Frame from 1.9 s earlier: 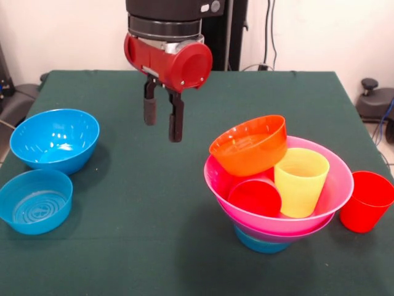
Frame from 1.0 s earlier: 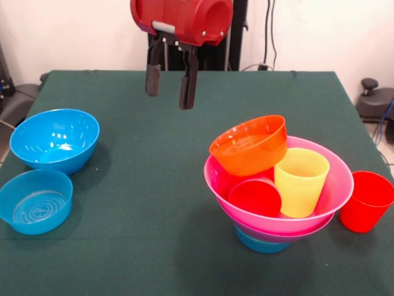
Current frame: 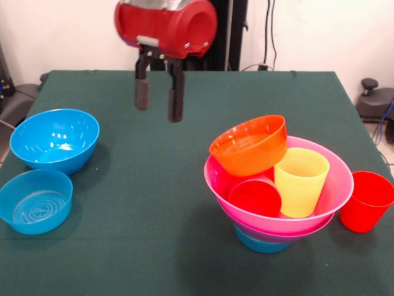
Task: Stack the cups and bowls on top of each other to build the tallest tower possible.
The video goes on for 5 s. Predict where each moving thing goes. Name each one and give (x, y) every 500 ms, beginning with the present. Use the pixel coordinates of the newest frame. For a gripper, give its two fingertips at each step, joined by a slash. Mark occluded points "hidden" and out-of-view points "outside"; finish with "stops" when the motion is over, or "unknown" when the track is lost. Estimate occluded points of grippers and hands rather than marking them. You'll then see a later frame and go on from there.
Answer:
gripper: (167, 121)/(143, 111) (135, 137)/(114, 128) (134, 148)/(112, 140) (153, 152)/(130, 145) (167, 135)/(143, 129) (195, 109)/(168, 105) (245, 103)/(214, 100) (299, 98)/(264, 97) (337, 94)/(298, 93) (337, 101)/(294, 101) (317, 107)/(273, 106)

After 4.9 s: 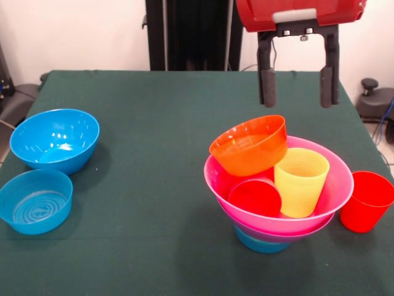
gripper: (321, 107)/(277, 106) (305, 108)/(261, 107) (296, 138)/(255, 135) (276, 168)/(241, 161) (247, 160)/(233, 157) (244, 142)/(244, 142) (273, 138)/(236, 131) (280, 137)/(243, 131) (283, 136)/(251, 130) (283, 134)/(253, 128) (284, 140)/(255, 135)

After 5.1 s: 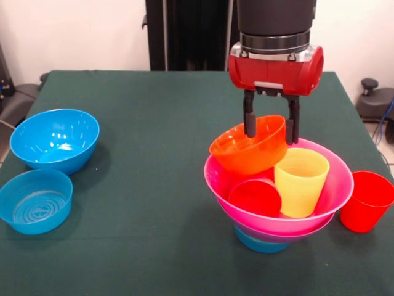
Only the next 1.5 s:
orange bowl: (250, 146) (253, 142) (259, 136) (268, 131)
red cup: (254, 193) (254, 192) (249, 188) (244, 184)
gripper: (285, 143)/(256, 137) (298, 156)/(268, 151) (302, 169)/(273, 164) (287, 143)/(259, 137)

